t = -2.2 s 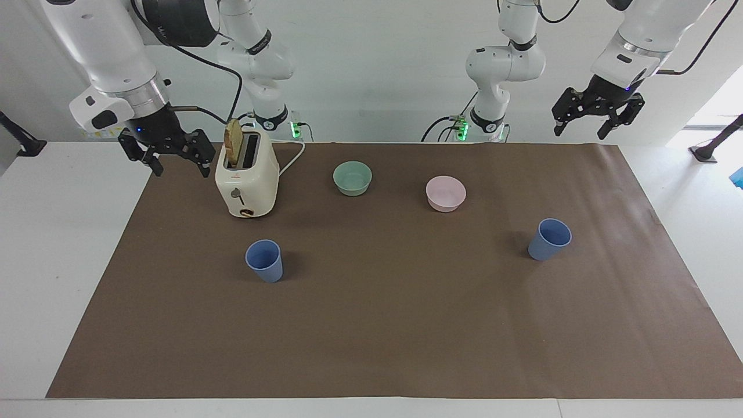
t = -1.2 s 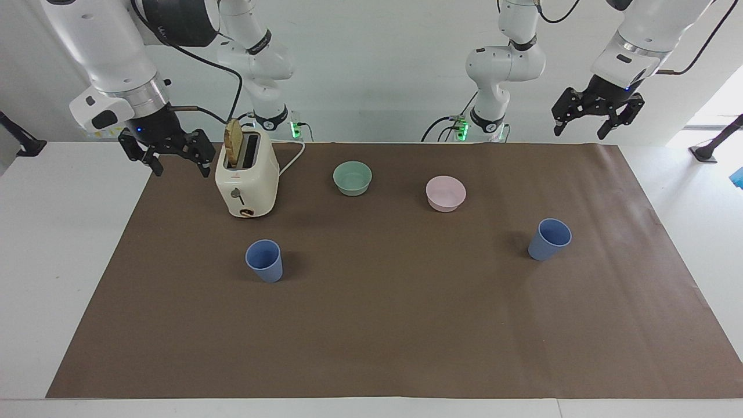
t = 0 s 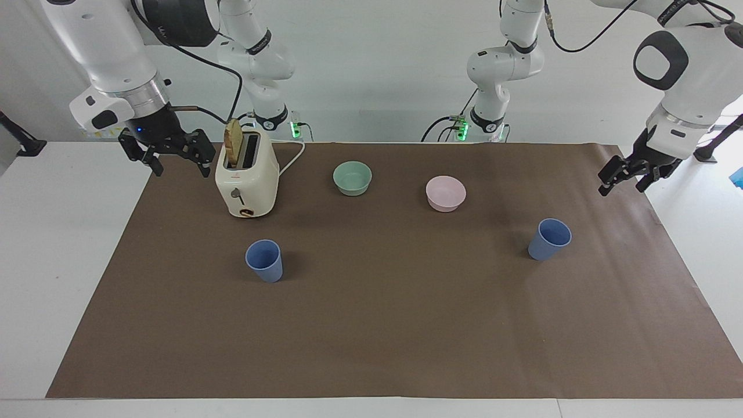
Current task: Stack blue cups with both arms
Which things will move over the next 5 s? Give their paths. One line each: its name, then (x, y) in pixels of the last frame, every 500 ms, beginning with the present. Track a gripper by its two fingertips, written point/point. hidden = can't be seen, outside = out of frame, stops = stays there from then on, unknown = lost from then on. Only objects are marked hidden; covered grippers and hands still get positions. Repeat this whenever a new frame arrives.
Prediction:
blue cup: (549, 239) (549, 239) (549, 239) (549, 239) (550, 240) (548, 243) (490, 234) (441, 235) (407, 242) (402, 240) (400, 240)
robot's left gripper: (605, 193)/(640, 189) (581, 226)/(612, 222) (566, 234)/(597, 231) (557, 237)/(586, 234) (563, 243)/(571, 242) (573, 244)/(574, 244) (511, 234)/(512, 234) (441, 235)/(442, 235) (421, 242)/(422, 242) (415, 241)/(416, 241) (409, 242)/(419, 243)

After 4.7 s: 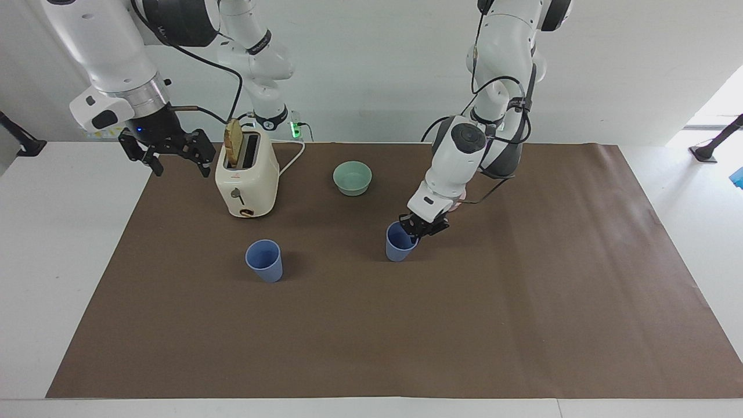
blue cup: (265, 260) (265, 260) (265, 260) (265, 260) (265, 260) (265, 260) (265, 260) (265, 260) (265, 260) (280, 254) (318, 236)
robot's left gripper: (413, 242)/(414, 242) (407, 242)/(427, 243) (444, 233)/(477, 232) (504, 208)/(540, 210) (537, 188)/(575, 191) (550, 152)/(591, 155) (552, 141)/(593, 145) stops
robot's right gripper: (162, 173)/(205, 174) (162, 173)/(205, 174) (162, 173)/(205, 174) (161, 181)/(205, 182) (187, 210)/(227, 210) (212, 238)/(250, 236) (220, 253)/(256, 251) (229, 261)/(262, 259) (247, 263)/(255, 262) (254, 262)/(255, 262) (300, 238)/(302, 238)

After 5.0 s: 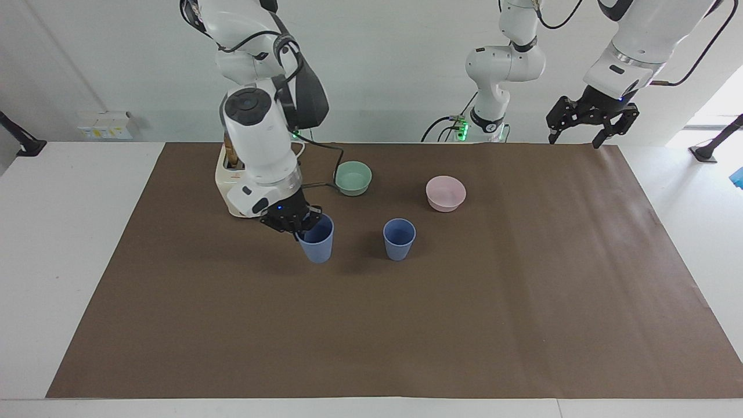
blue cup: (316, 237) (368, 221) (395, 215) (399, 217) (400, 222) (401, 224) (404, 223) (402, 226) (400, 228) stops
robot's right gripper: (297, 239)/(299, 239) (357, 219)/(358, 219) (380, 213)/(381, 212) (382, 216)/(384, 216) (383, 221)/(385, 221) (384, 224)/(386, 224) (388, 221)/(389, 221) (385, 223)/(386, 223) (383, 226)/(385, 226) stops

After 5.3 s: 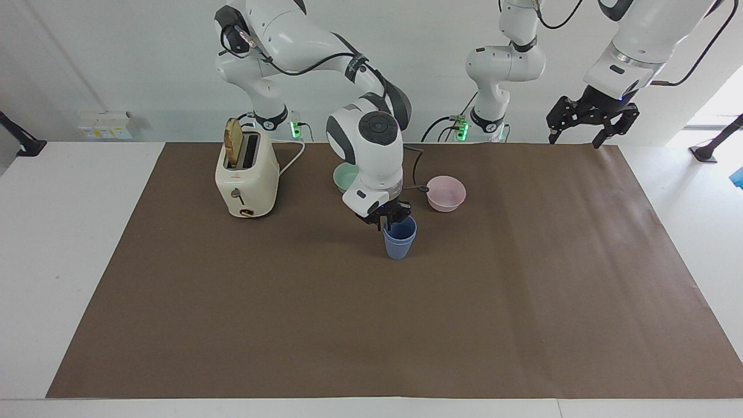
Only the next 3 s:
robot's right gripper: (378, 228)/(387, 228) (342, 220)/(378, 220) (283, 207)/(322, 207) (215, 190)/(258, 188) (191, 174)/(235, 174) (176, 168)/(220, 169) (171, 166)/(215, 167)

